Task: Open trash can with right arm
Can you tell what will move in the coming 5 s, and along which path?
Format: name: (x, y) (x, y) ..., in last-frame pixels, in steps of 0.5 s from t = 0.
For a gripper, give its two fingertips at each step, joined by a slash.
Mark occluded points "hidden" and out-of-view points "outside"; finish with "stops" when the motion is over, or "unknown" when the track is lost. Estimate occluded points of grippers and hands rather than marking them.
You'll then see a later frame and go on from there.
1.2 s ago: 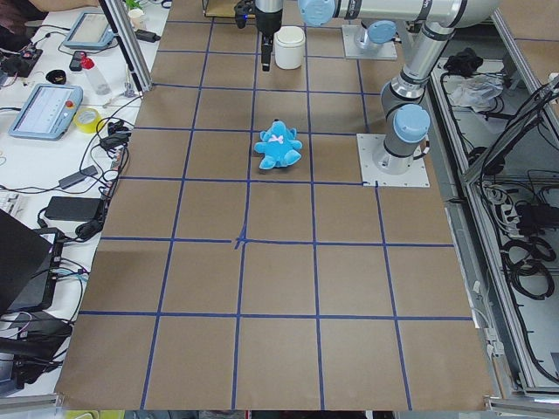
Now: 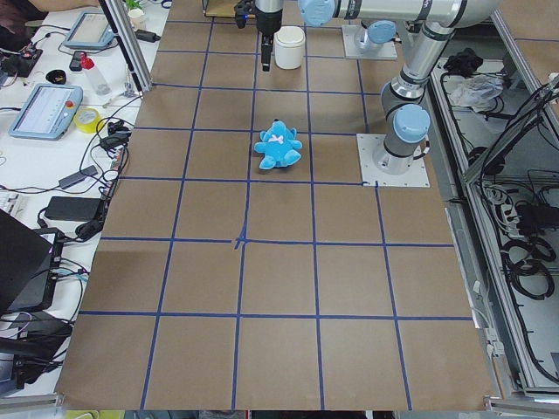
robot's right gripper: outside outside outside outside (284, 11)/(284, 11) (288, 16)/(288, 16) (283, 22)/(283, 22) (282, 25)/(282, 25) (283, 26)/(283, 26) (284, 14)/(284, 14) outside

